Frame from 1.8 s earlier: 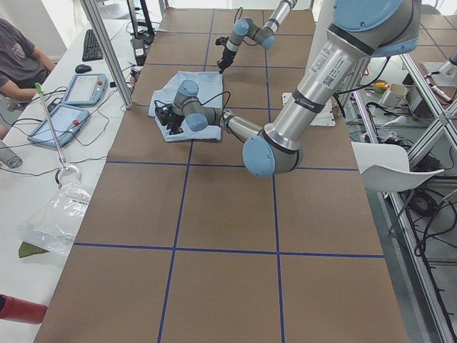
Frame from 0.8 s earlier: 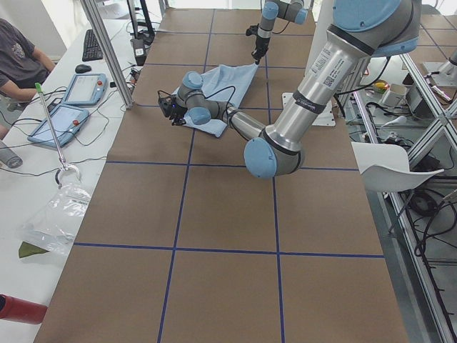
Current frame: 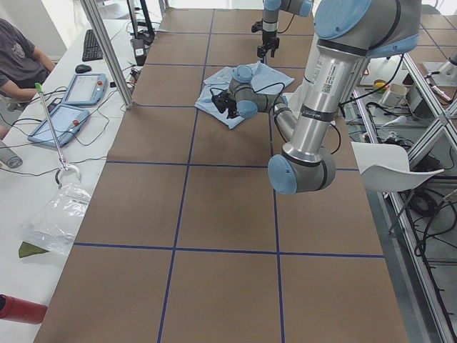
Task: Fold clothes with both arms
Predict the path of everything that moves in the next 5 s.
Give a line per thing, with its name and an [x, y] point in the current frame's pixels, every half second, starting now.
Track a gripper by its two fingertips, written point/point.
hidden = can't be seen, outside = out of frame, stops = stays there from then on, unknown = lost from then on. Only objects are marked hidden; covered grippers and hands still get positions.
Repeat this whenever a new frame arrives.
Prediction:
light blue shirt: [242, 91] [242, 91] [242, 91] [242, 91] [241, 92] [238, 94] [232, 97] [222, 103] [213, 109] stops
robot's left gripper: [227, 117]/[223, 112] [234, 127]/[229, 120] [235, 126]/[230, 119] [237, 127]/[232, 120] [237, 128]/[233, 122] [227, 123]/[227, 123] [197, 117]/[197, 117] [166, 121]/[166, 121] [168, 123]/[167, 116] [184, 126]/[184, 116] [197, 123]/[196, 113]
robot's right gripper: [263, 63]/[272, 58] [233, 59]/[244, 55] [227, 61]/[238, 57] [227, 61]/[237, 57] [226, 61]/[237, 57] [227, 61]/[237, 57] [225, 60]/[236, 57] [224, 61]/[235, 58] [225, 68]/[235, 64] [239, 84]/[244, 76] [247, 96]/[244, 86]

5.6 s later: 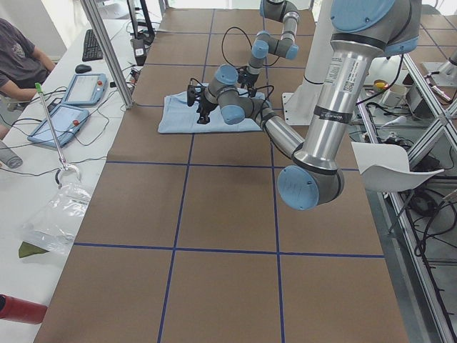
robot's right gripper: [248, 99]/[242, 89] [247, 91]/[241, 80] [248, 84]/[241, 73] [247, 87]/[244, 76] [251, 93]/[257, 87] [250, 96]/[260, 91] [250, 96]/[259, 92] [251, 96]/[259, 92] [252, 97]/[260, 93] stops

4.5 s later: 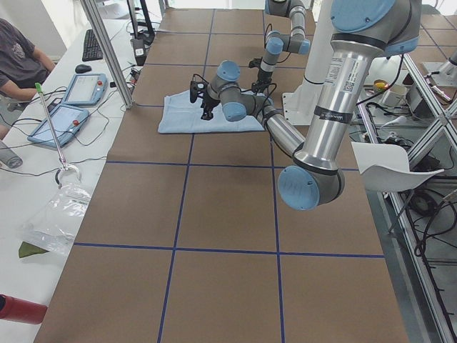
robot's left gripper: [202, 118]/[202, 108] [202, 118]/[202, 108] [203, 118]/[202, 107] [204, 117]/[203, 107] [218, 114]/[214, 104] [239, 117]/[234, 109] [259, 125]/[253, 118] [268, 129]/[262, 123] [270, 130]/[265, 125] [267, 130]/[264, 127] [266, 129]/[264, 127]
robot's right gripper: [254, 97]/[260, 94] [255, 97]/[260, 94] [257, 96]/[260, 95] [259, 95]/[259, 95] [260, 91]/[260, 91] stops

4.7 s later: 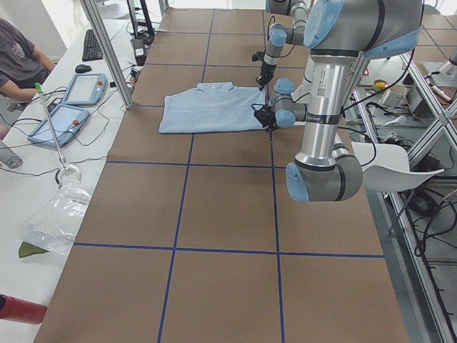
light blue shirt: [213, 109] [213, 109] [213, 109] [212, 108] [212, 107] [211, 107] [209, 107] [205, 107] [202, 107] stops
robot's left gripper: [267, 131]/[263, 127] [265, 127]/[265, 126] [265, 123]/[265, 123] [266, 105]/[266, 105] [260, 90]/[260, 90] [234, 90]/[234, 90] [214, 95]/[214, 95] [193, 105]/[193, 105] [180, 115]/[180, 115] [170, 124]/[170, 124] [170, 131]/[166, 118]
robot's right gripper: [260, 90]/[260, 90] [260, 90]/[260, 90] [260, 90]/[260, 90] [262, 80]/[262, 80] [256, 64]/[256, 64] [237, 62]/[237, 62] [213, 67]/[213, 67] [192, 77]/[192, 77] [182, 87]/[182, 87] [174, 89]/[175, 88] [165, 86]/[175, 82]

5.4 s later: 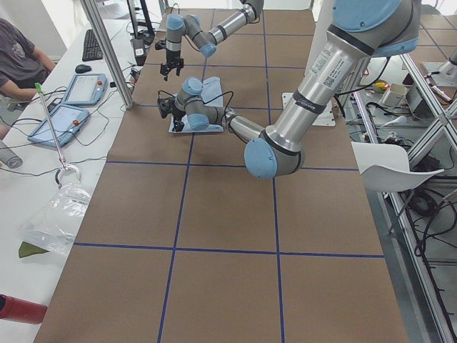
robot's left gripper: [175, 130]/[171, 114] [187, 131]/[190, 115] [187, 156]/[198, 140] [176, 195]/[190, 176] [179, 202]/[190, 181] [181, 217]/[191, 195] [185, 225]/[194, 202] [185, 228]/[194, 205] stops
robot's right gripper: [168, 78]/[178, 73] [182, 49]/[189, 42] [200, 19]/[202, 12] [216, 8]/[217, 2] [221, 8]/[222, 2] [221, 10]/[222, 5] [220, 12]/[221, 6] stops

